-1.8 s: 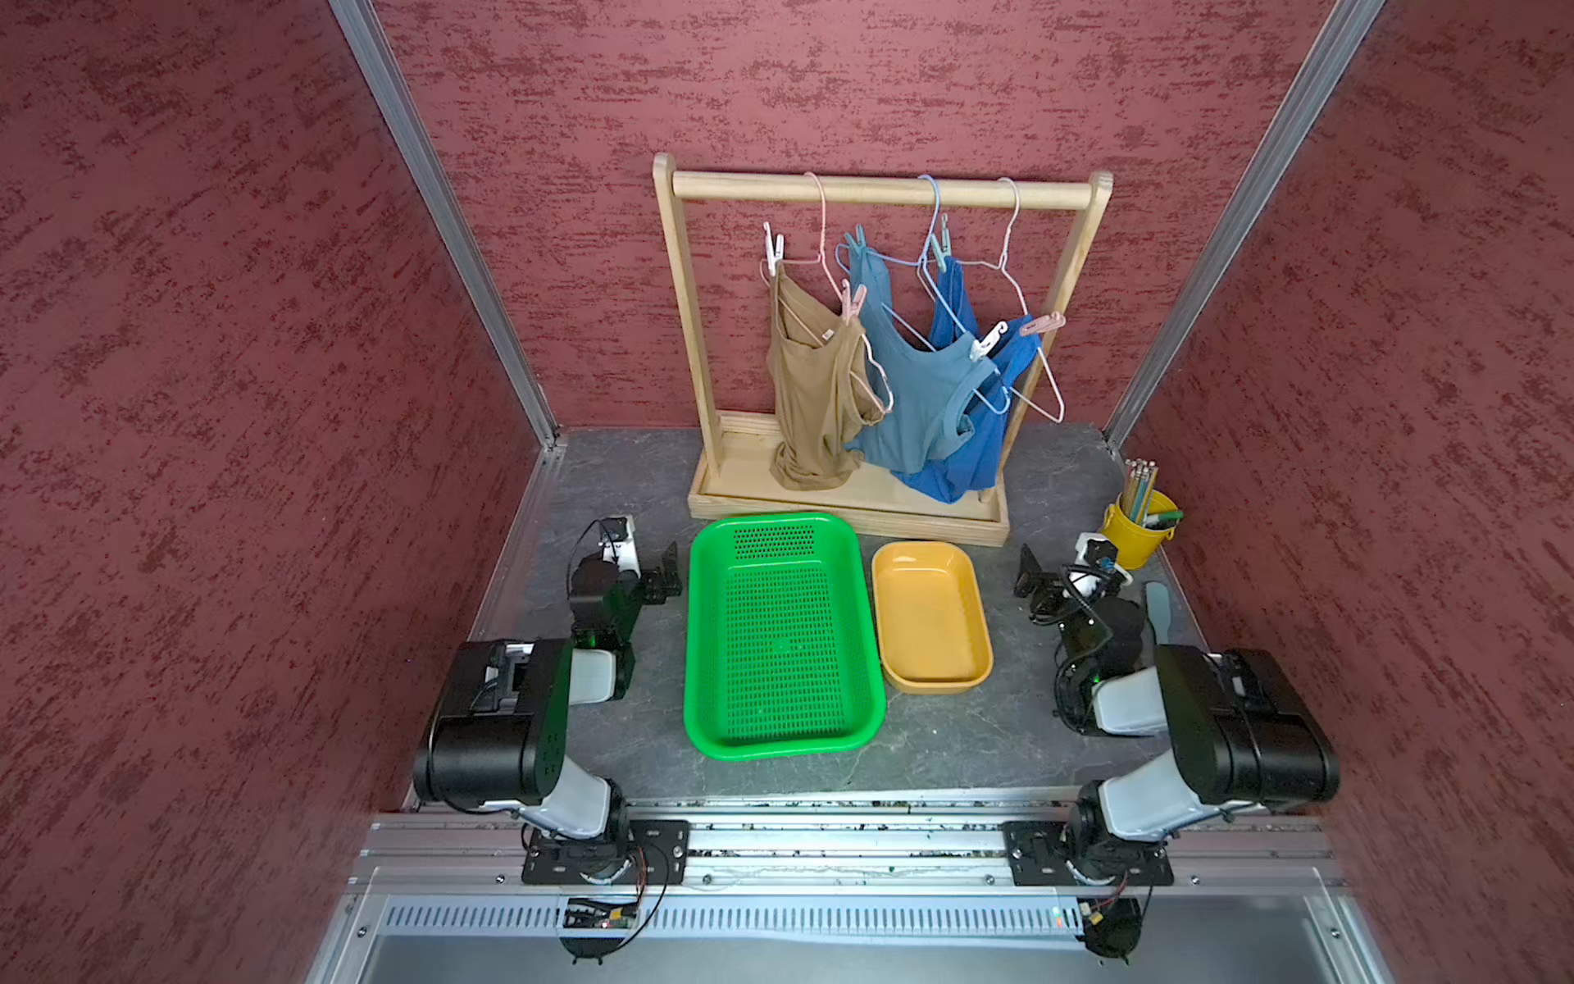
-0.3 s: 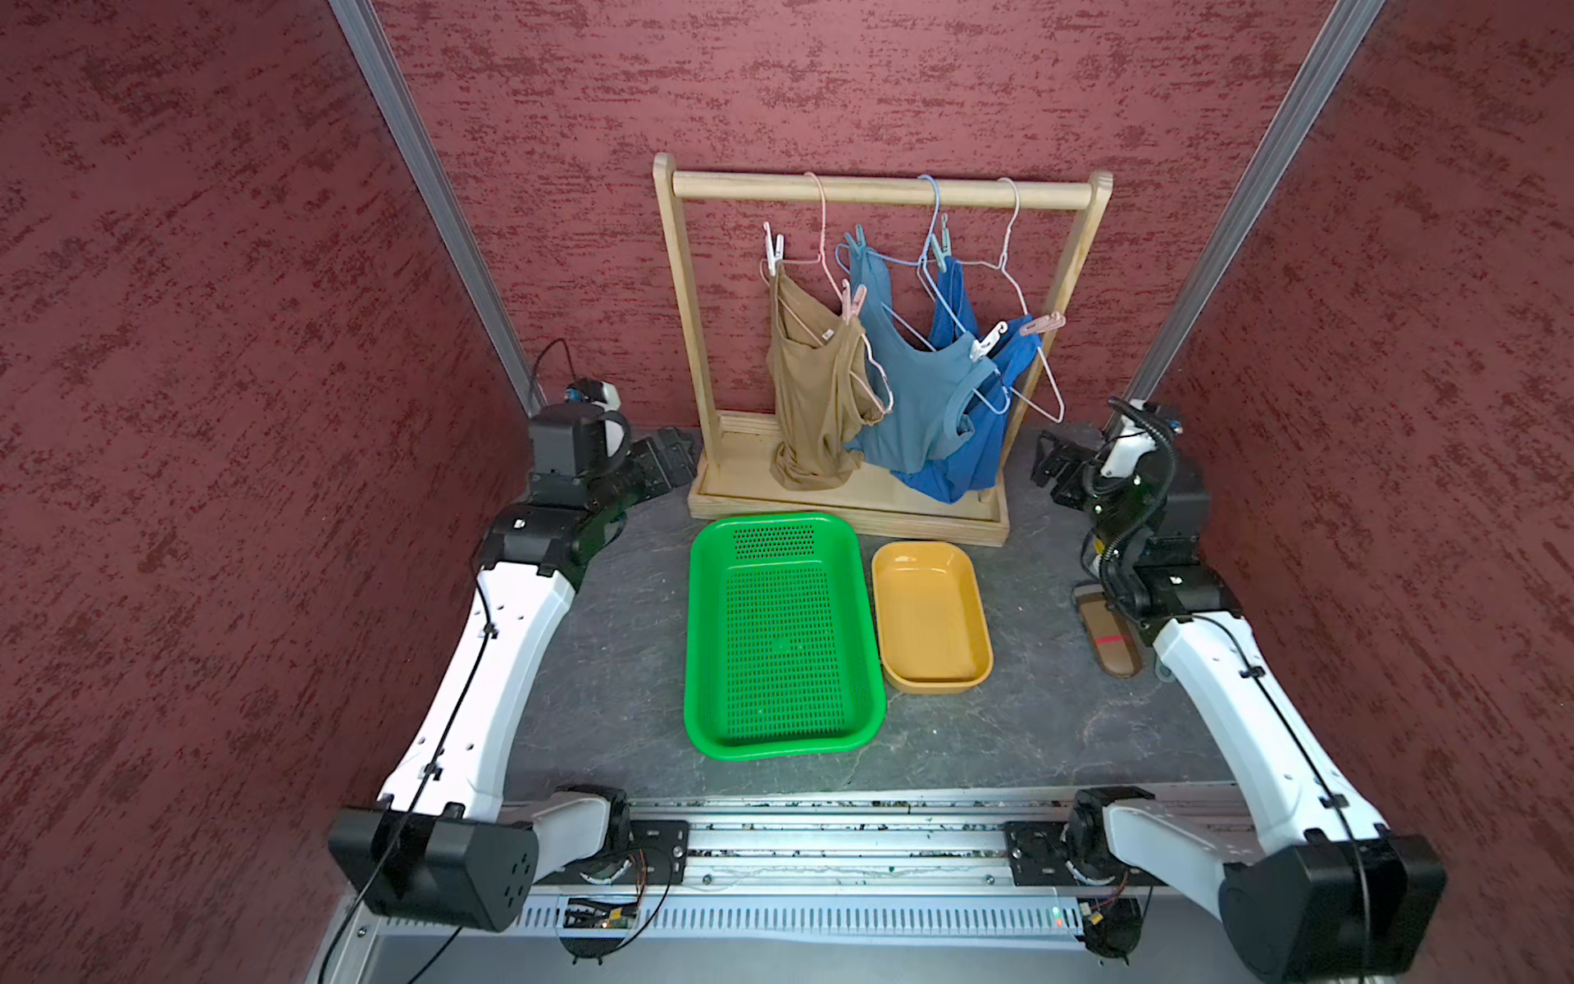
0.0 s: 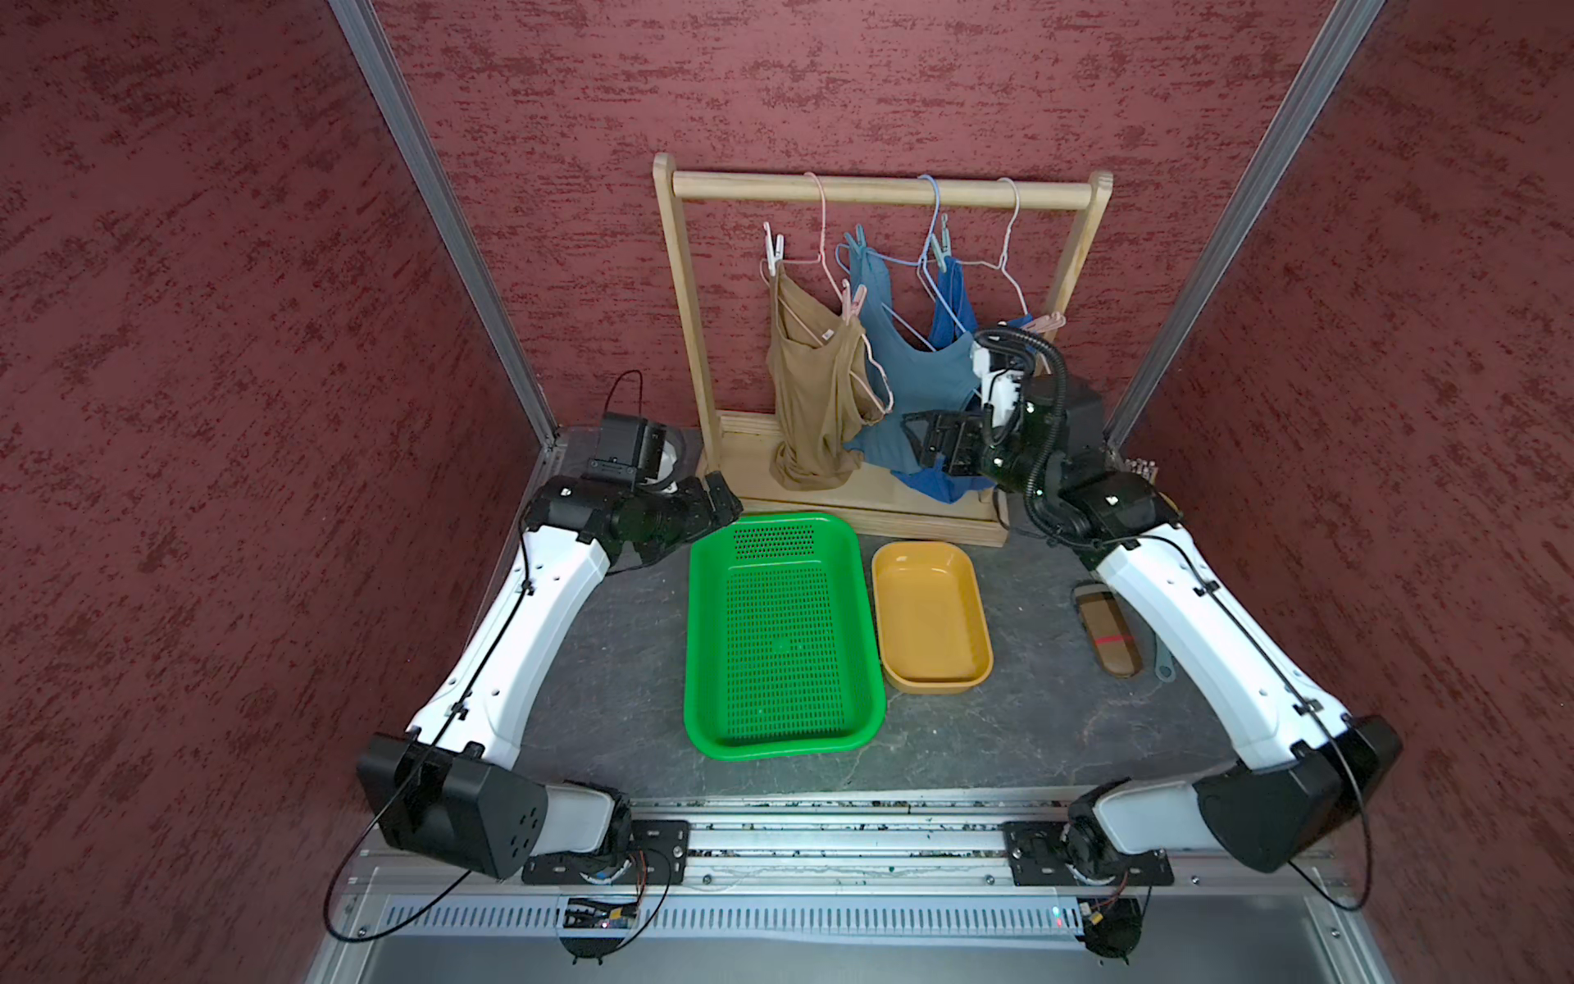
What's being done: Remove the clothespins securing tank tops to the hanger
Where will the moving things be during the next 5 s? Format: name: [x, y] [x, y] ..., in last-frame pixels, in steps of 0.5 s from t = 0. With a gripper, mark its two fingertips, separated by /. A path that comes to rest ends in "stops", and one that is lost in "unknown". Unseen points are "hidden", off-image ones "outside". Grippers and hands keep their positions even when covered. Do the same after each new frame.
pink wire hanger: [829, 300] [829, 300] [822, 296] [822, 279] [829, 274] [824, 304] [813, 320] [803, 317] [803, 330] [820, 367] [836, 403]
tan tank top: [819, 384] [819, 384] [813, 384] [811, 378] [816, 381] [812, 404] [792, 438] [767, 475] [761, 499] [783, 503] [804, 507]
pink clothespin: [851, 303] [851, 303] [852, 298] [864, 282] [878, 276] [877, 305] [879, 321] [889, 319] [896, 332] [897, 368] [898, 403]
white clothespin: [772, 248] [772, 248] [762, 250] [759, 238] [762, 229] [745, 257] [713, 261] [681, 236] [677, 240] [716, 286] [755, 332]
robot's left gripper: [683, 536]/[739, 507] [686, 547]/[741, 514] [695, 551]/[745, 521] [712, 529]/[759, 504] [735, 517]/[789, 498] [700, 519]/[759, 495] [679, 513]/[738, 483] [650, 495]/[710, 466] [656, 504]/[715, 477] stops
robot's right gripper: [908, 417]/[961, 421] [867, 349]/[908, 348] [870, 346]/[872, 346] [871, 339]/[873, 339] [887, 327]/[889, 326] [891, 382]/[894, 382] [908, 367]/[910, 367] [870, 395]/[871, 395] [907, 485]/[909, 484] [917, 471]/[919, 471] [898, 479]/[900, 479]

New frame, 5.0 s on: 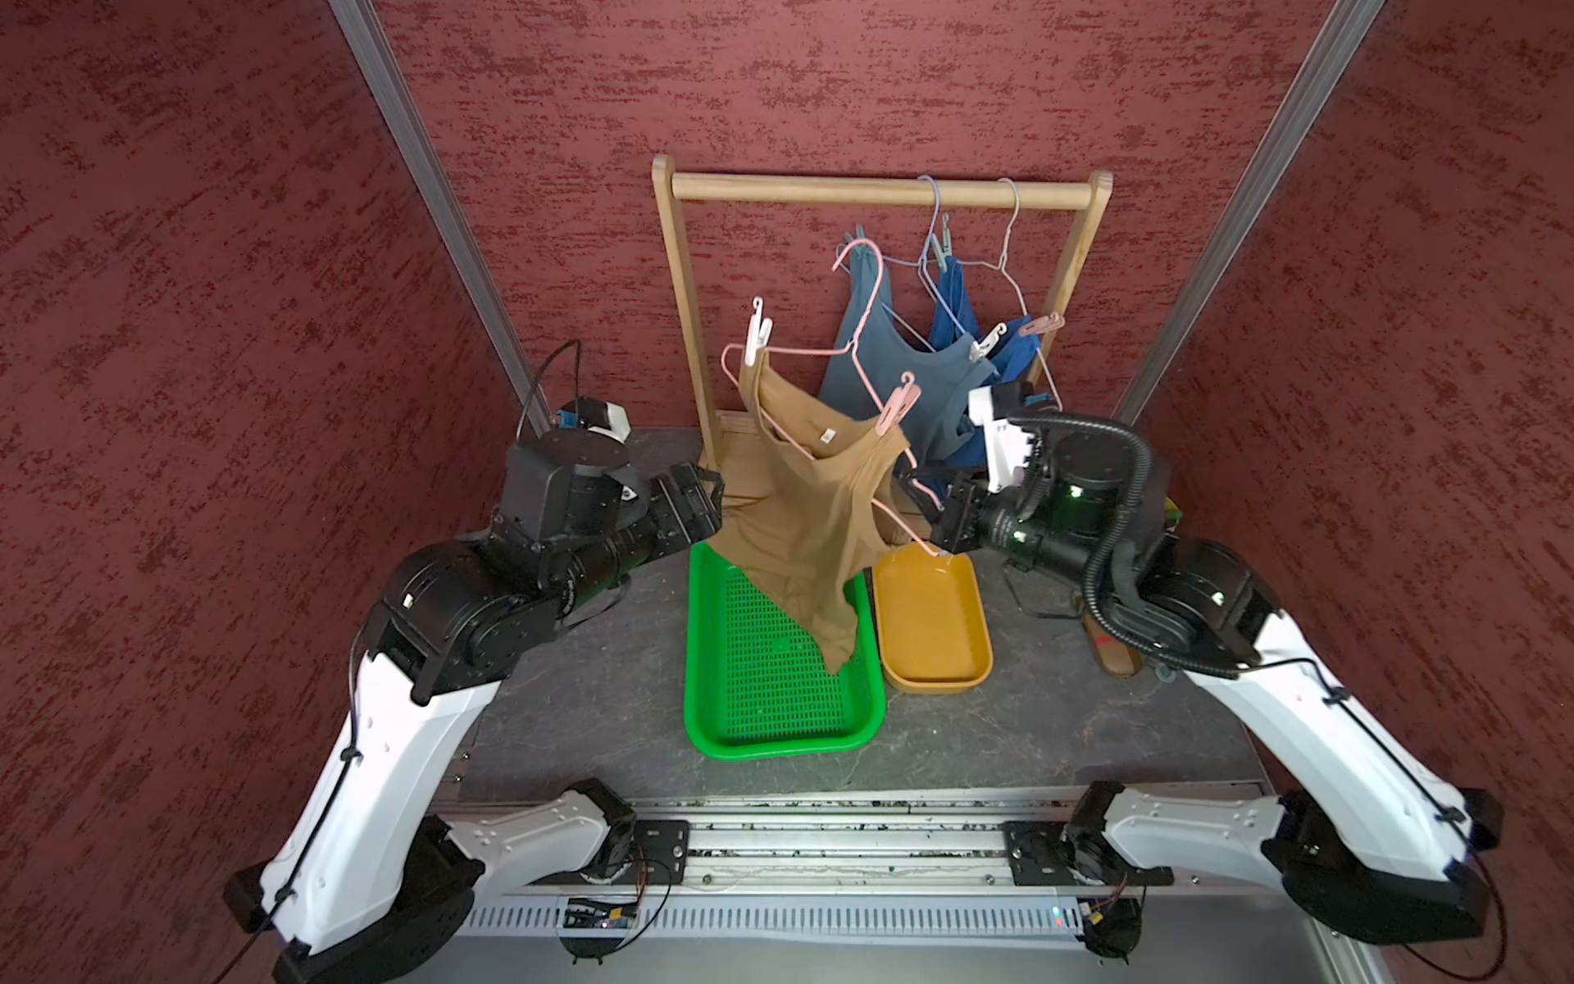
pink wire hanger: [836, 403] [810, 468] [785, 533] [783, 570] [788, 600] [794, 601] [799, 593] [797, 591] [797, 590] [803, 587] [814, 577]
tan tank top: [804, 507] [786, 537] [768, 567] [774, 587] [785, 603] [788, 611] stops
pink clothespin: [898, 403] [860, 454] [822, 504] [806, 540] [796, 573] [801, 573] [807, 561] [805, 552] [807, 550] hidden hidden
robot's left gripper: [659, 505]/[722, 481] [731, 456]/[798, 440] [765, 412]/[796, 405] [777, 424]/[779, 424] [796, 454]/[799, 454] [771, 451]/[773, 450] [756, 464]/[758, 463] [760, 466]/[762, 465] [759, 463]/[761, 462] [759, 451]/[762, 450] [758, 444]/[760, 443]
robot's right gripper: [898, 479]/[900, 479] [850, 548]/[852, 548] [829, 578]/[831, 578] [829, 585]/[831, 584] [805, 548]/[848, 533] [782, 574]/[831, 557] [795, 568]/[835, 555] [793, 570]/[815, 562] [799, 565]/[813, 562] [805, 558]/[819, 556] [829, 546]/[840, 545]

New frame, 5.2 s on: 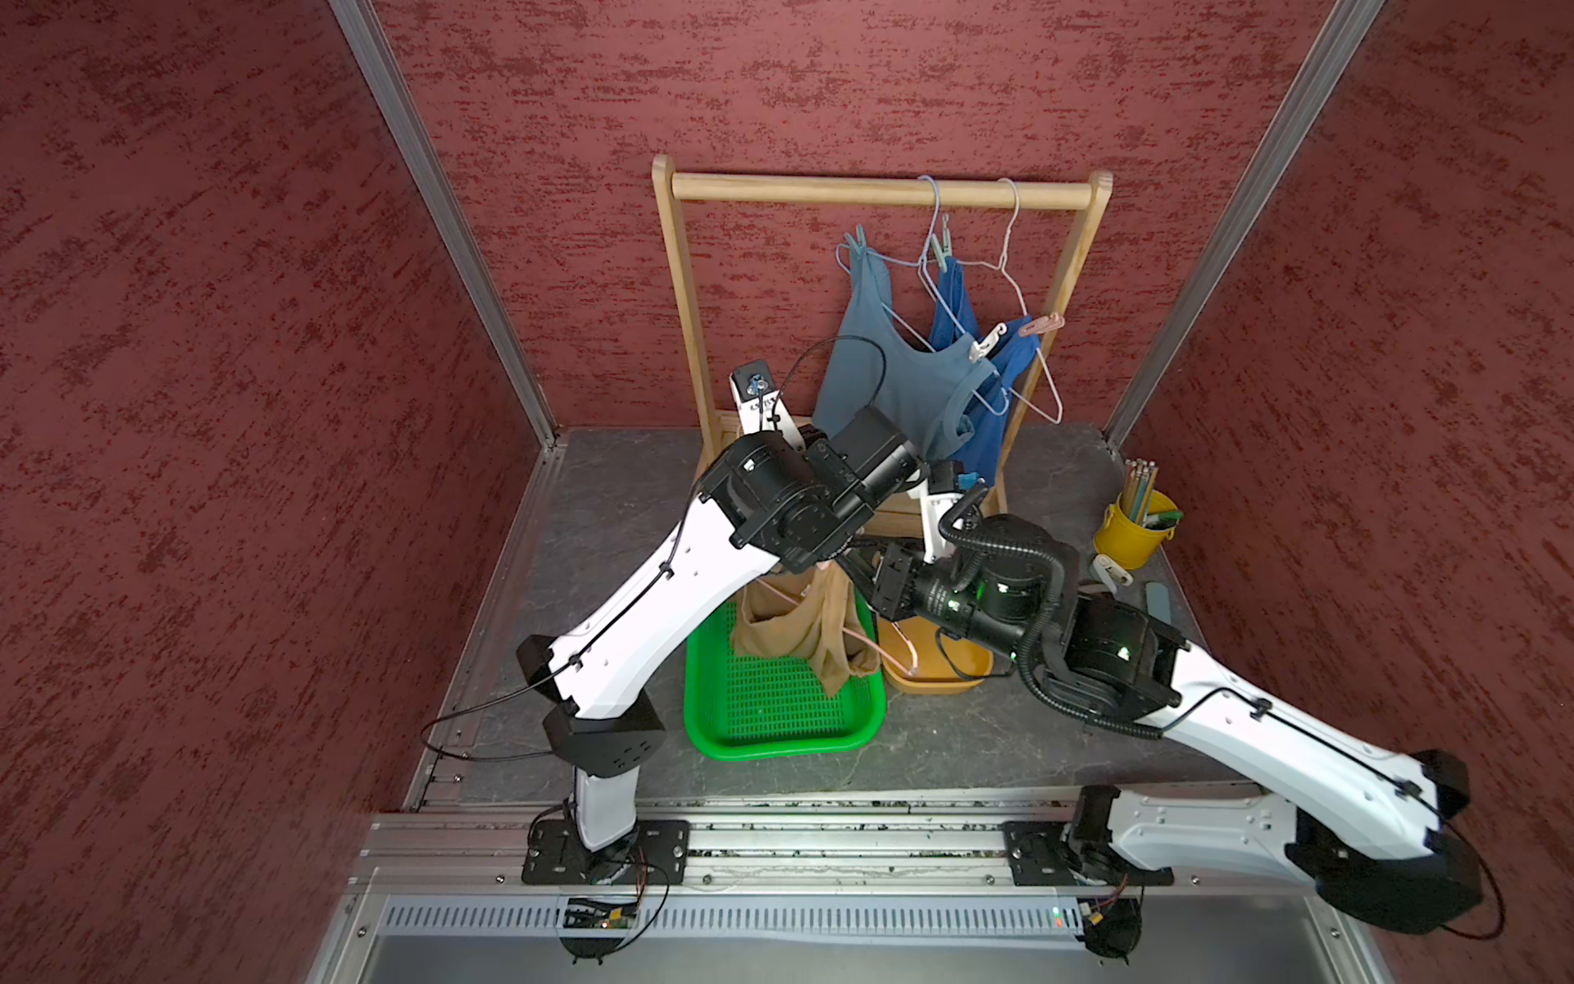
pink wire hanger: [819, 571] [799, 598] [809, 593] [794, 566] [794, 545] [787, 557] [787, 573] [786, 586] [780, 588] stops
robot's left gripper: [758, 443]/[761, 442] [758, 453]/[761, 453] [778, 445]/[780, 444] [798, 430]/[800, 430] [794, 399]/[796, 399] [776, 419]/[778, 418] [775, 435]/[777, 434] [778, 444]/[781, 444] [772, 447]/[775, 447] [764, 448]/[767, 448] [757, 446]/[759, 446]
robot's right gripper: [833, 544]/[844, 544] [821, 539]/[854, 543] [824, 544]/[844, 550] [836, 554]/[845, 558] [860, 535]/[865, 539] [864, 541]/[869, 543] [923, 582]/[932, 586] [895, 597]/[942, 606] [855, 582]/[880, 571] [873, 609]/[897, 602] [799, 685]/[828, 673]

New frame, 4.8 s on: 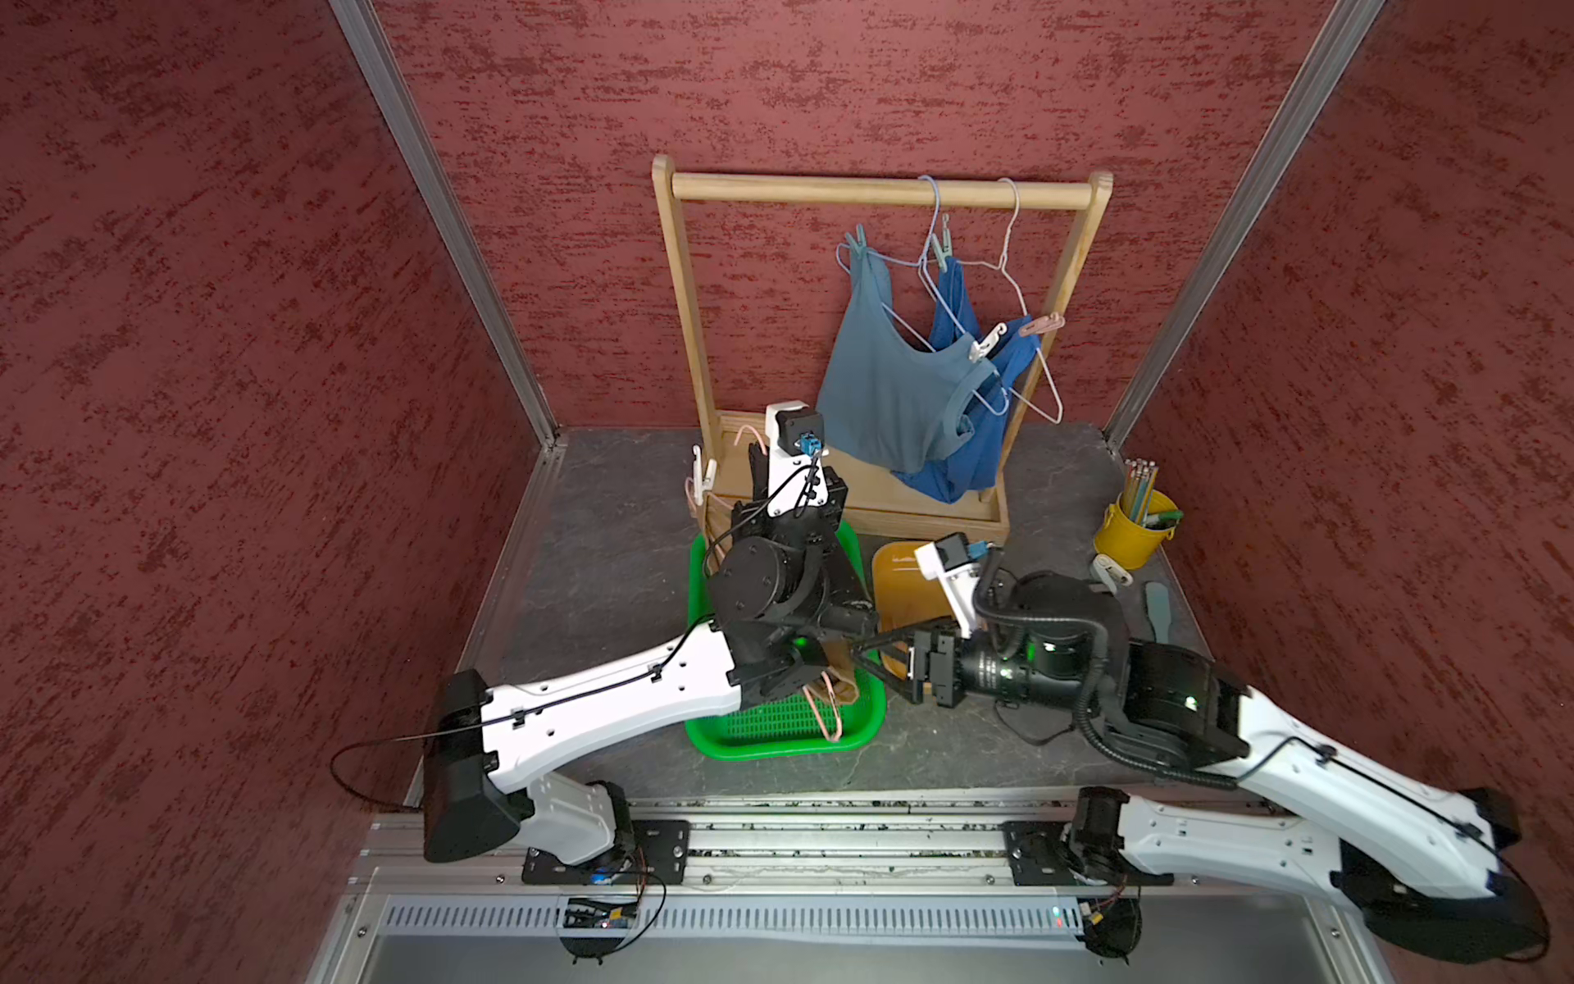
pink wire hanger: [770, 590] [772, 588] [775, 585] [773, 583] [759, 579] [775, 562] [778, 557] [778, 554] [800, 532] [825, 514] [837, 512]
tan tank top: [772, 613] [773, 613] [774, 614] [774, 617] [774, 625] [789, 624] [786, 617] [784, 614] [789, 601] [801, 583] [810, 582]
white clothespin: [701, 475] [704, 473] [706, 471] [700, 480] [673, 516] [689, 501] [692, 497] [689, 497] [709, 477] [734, 460] [743, 462]
robot's left gripper: [756, 446]/[758, 446] [759, 446]/[761, 446] [770, 448]/[772, 447] [768, 440]/[773, 439] [733, 447]/[785, 443] [611, 484]/[717, 487] [652, 558]/[713, 588] [637, 540]/[717, 563] [764, 508]/[856, 520] [834, 454]/[897, 468] [860, 423]/[908, 442]
robot's right gripper: [845, 657]/[870, 648] [798, 674]/[825, 664] [799, 685]/[823, 674] [819, 663]/[821, 663] [829, 655]/[831, 654] [837, 633]/[838, 632] [835, 639]/[837, 638] [846, 615]/[848, 615] [858, 600]/[860, 599] [886, 576]/[888, 576] [899, 570]/[900, 570]

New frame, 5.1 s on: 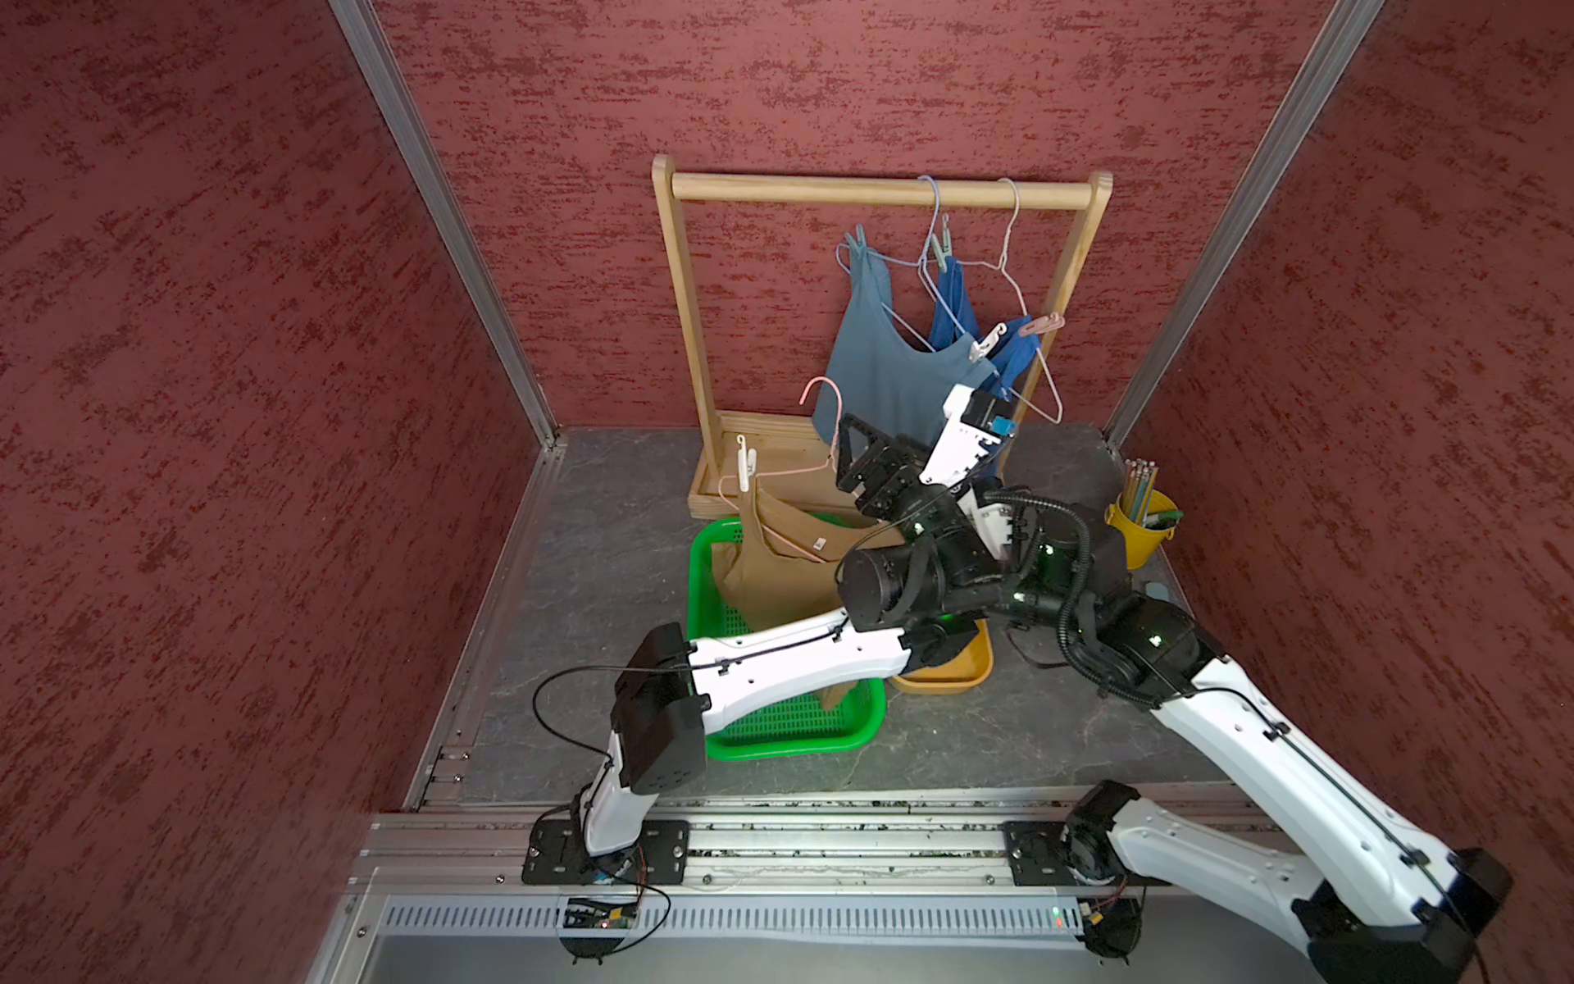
pink wire hanger: [839, 512] [834, 507] [832, 509] [831, 512] [821, 512] [808, 519] [794, 531] [780, 544] [772, 555] [768, 566] [756, 583]
tan tank top: [812, 583] [812, 585] [812, 588] [812, 590] [808, 590] [803, 592] [798, 596] [792, 599] [787, 604] [783, 609] [769, 617]
white clothespin: [745, 462] [740, 460] hidden hidden [711, 485] [706, 489] [698, 495] [689, 502] [683, 508] [677, 515] [648, 523]
robot's left gripper: [846, 414]/[897, 434] [800, 394]/[866, 406] [799, 334]/[882, 353] [751, 345]/[835, 356] [635, 455]/[699, 423] [659, 492]/[710, 443] [647, 512]/[693, 456] [658, 524]/[699, 474] [669, 527]/[694, 492] [676, 517]/[684, 506] [650, 520]/[657, 509]
robot's right gripper: [900, 569]/[902, 569] [903, 571]/[904, 571] [903, 573]/[905, 573] [905, 574]/[906, 574] [899, 574]/[900, 574] [883, 568]/[884, 567] [889, 562]/[890, 560] [849, 582]/[851, 580] [843, 592]/[845, 590] [842, 598]/[844, 596] [837, 627]/[839, 625]

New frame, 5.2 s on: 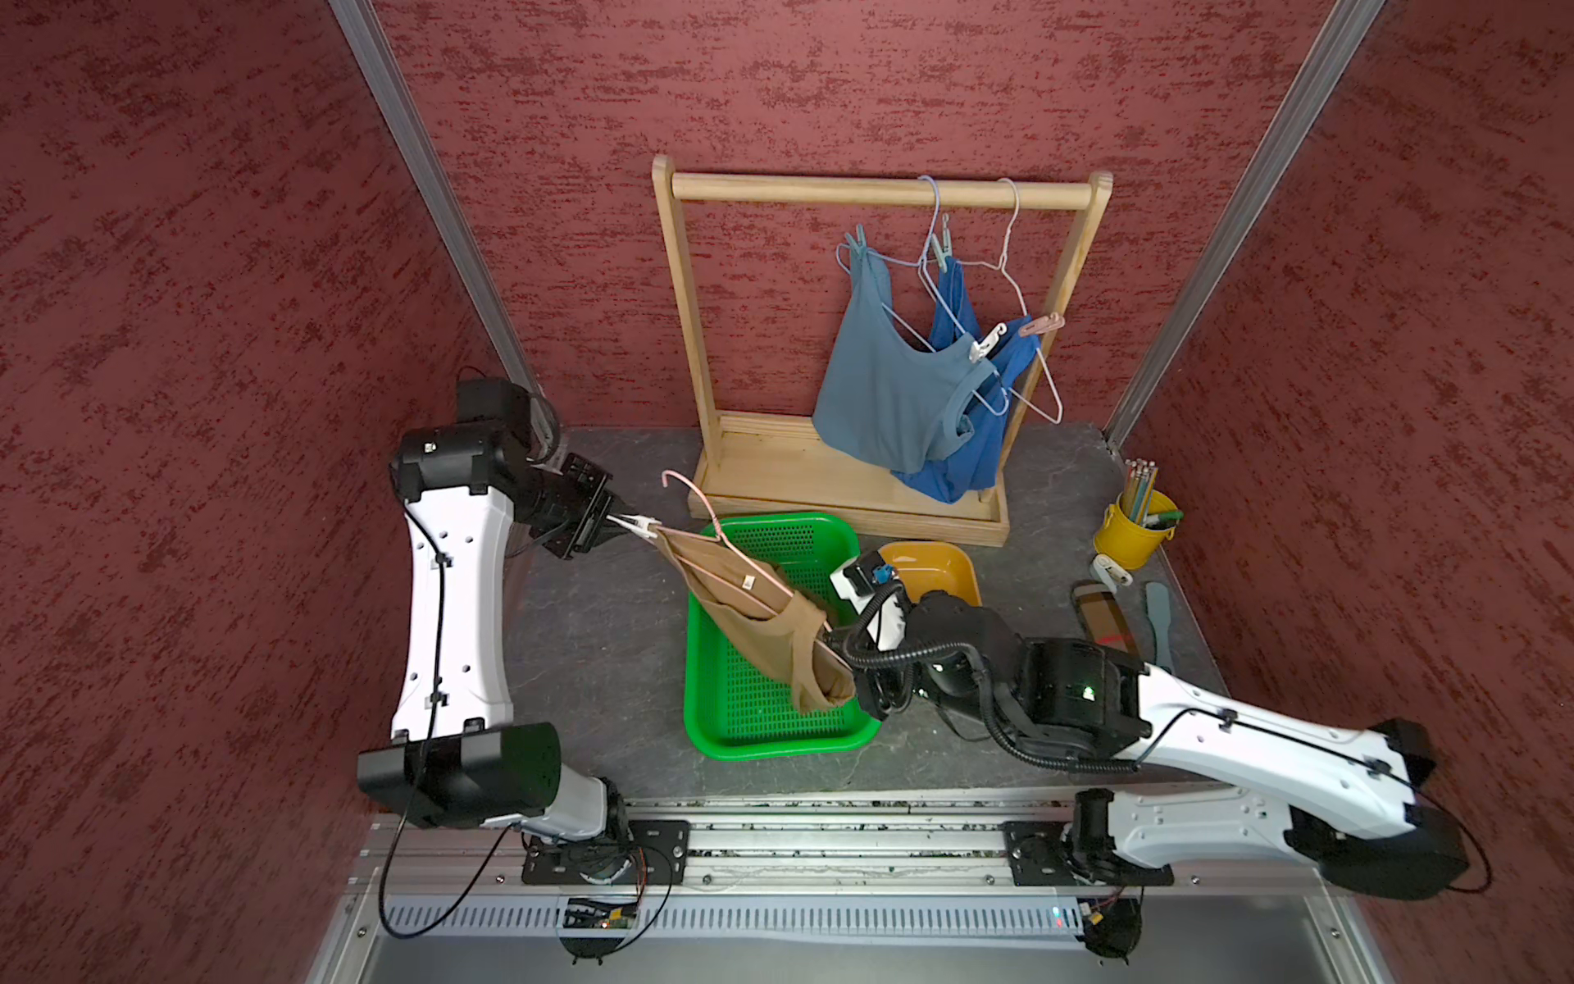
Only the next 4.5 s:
white clothespin: [634, 526] [630, 529] [642, 526] [655, 524] [653, 544] [645, 569] [640, 585] [640, 577] [633, 574] [627, 572]
robot's left gripper: [629, 526]/[635, 514] [623, 529]/[630, 519] [635, 528]/[642, 518] [653, 526]/[662, 515] [649, 536]/[662, 520] [667, 578]/[676, 565] [631, 574]/[655, 524] [636, 615]/[645, 559] [633, 588]/[631, 538] [625, 591]/[624, 545]

